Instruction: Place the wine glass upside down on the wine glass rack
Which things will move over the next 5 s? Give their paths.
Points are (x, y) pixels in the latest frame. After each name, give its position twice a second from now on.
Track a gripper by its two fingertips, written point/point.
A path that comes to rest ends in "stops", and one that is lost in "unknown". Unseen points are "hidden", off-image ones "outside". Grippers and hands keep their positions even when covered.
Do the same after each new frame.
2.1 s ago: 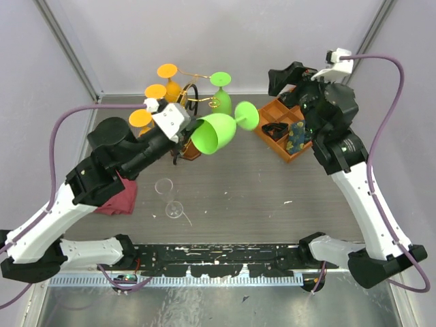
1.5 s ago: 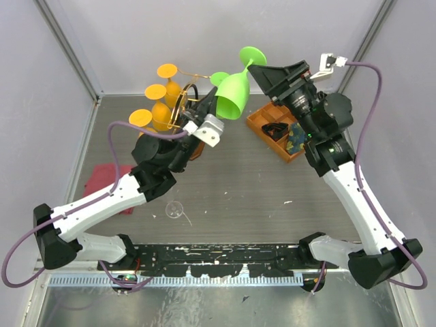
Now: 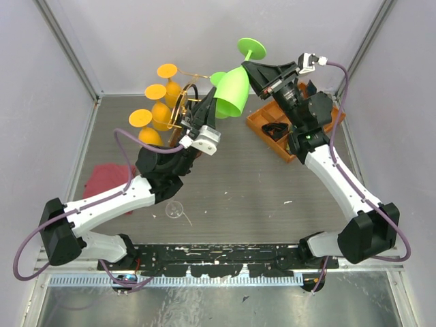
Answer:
green plastic wine glass: (236, 82) (234, 83) (230, 88) (244, 97) (230, 128) (222, 129) (212, 124) (208, 120) (208, 116) (215, 116) (218, 118)
robot's left gripper: (218, 88)/(218, 88) (216, 90)/(218, 91) (203, 94)/(225, 109) (174, 90)/(202, 104) (144, 76)/(172, 81) (143, 79)/(171, 84) (137, 79)/(166, 84) (132, 78)/(161, 83) (127, 78)/(156, 82) stops
robot's right gripper: (242, 64)/(241, 66) (241, 65)/(240, 66) (240, 68)/(240, 70) (252, 77)/(254, 77) (230, 117)/(232, 115) (219, 123)/(222, 121) (208, 115)/(210, 113) (205, 111)/(207, 109) (206, 108)/(208, 106) (213, 109)/(216, 107) (216, 110)/(219, 109)

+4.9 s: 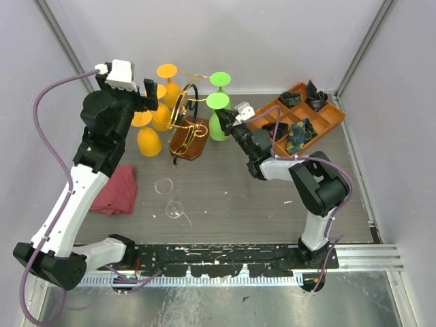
clear wine glass: (169, 198) (169, 198) (169, 198) (169, 198) (169, 198) (169, 198) (174, 199) (193, 182) (204, 130) (213, 90) (226, 82)
robot's left gripper: (127, 78)/(155, 83) (127, 87)/(156, 92) (126, 106)/(154, 112) (130, 133)/(156, 142) (145, 161)/(165, 171) (153, 177)/(166, 183) (162, 182)/(162, 182) (177, 171)/(177, 171) (180, 119)/(180, 119) (187, 88)/(187, 88) (201, 89)/(201, 89)
robot's right gripper: (216, 110)/(219, 108) (213, 112)/(215, 110) (208, 114)/(215, 109) (217, 121)/(225, 115) (229, 120)/(239, 114) (235, 123)/(245, 117) (237, 122)/(247, 116) (258, 109)/(270, 107) (285, 92)/(307, 97) (257, 82)/(272, 87) (246, 82)/(253, 89)

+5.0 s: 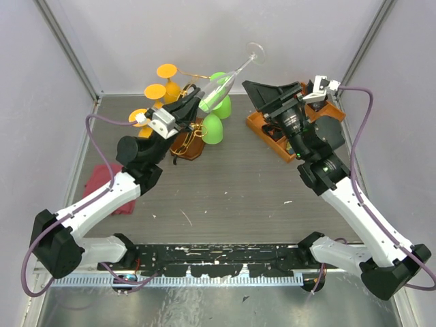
clear wine glass: (228, 81) (225, 82) (223, 83) (221, 84) (221, 83) (221, 83) (232, 84) (248, 90) (242, 124) (227, 152) (211, 156)
robot's left gripper: (201, 89)/(201, 89) (201, 92)/(201, 92) (197, 94)/(197, 94) (195, 95)/(195, 95) (196, 95)/(196, 95) (196, 95)/(196, 95) (193, 102)/(204, 110) (180, 111)/(196, 123) (160, 77)/(180, 82) (160, 87)/(179, 91) (154, 89)/(174, 94)
robot's right gripper: (245, 82)/(252, 90) (237, 81)/(243, 89) (231, 78)/(236, 86) (226, 73)/(229, 80) (224, 72)/(226, 77) (226, 70)/(227, 72) (235, 68)/(235, 70) (253, 72)/(256, 72) (237, 129)/(240, 127) (223, 152)/(227, 149) (208, 153)/(211, 151)

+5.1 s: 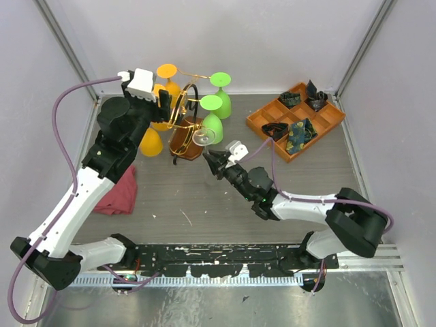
clear wine glass: (207, 155) (195, 147) (194, 140) (200, 135) (203, 140) (202, 147) stops
robot's left gripper: (150, 90)/(170, 95) (141, 92)/(162, 96) (138, 94)/(159, 98) (139, 94)/(159, 98) (140, 93)/(160, 97) (140, 93)/(161, 97) (140, 95)/(161, 99) (137, 95)/(162, 98) (133, 90)/(161, 91) (136, 92)/(163, 91) (136, 95)/(163, 94)
robot's right gripper: (204, 152)/(208, 150) (190, 144)/(193, 142) (189, 137)/(193, 134) (199, 132)/(202, 130) (204, 138)/(207, 136) (198, 143)/(201, 141) (199, 145)/(203, 142) (203, 154)/(216, 146) (220, 146)/(247, 138) (246, 118)/(276, 117) (255, 114)/(287, 113)

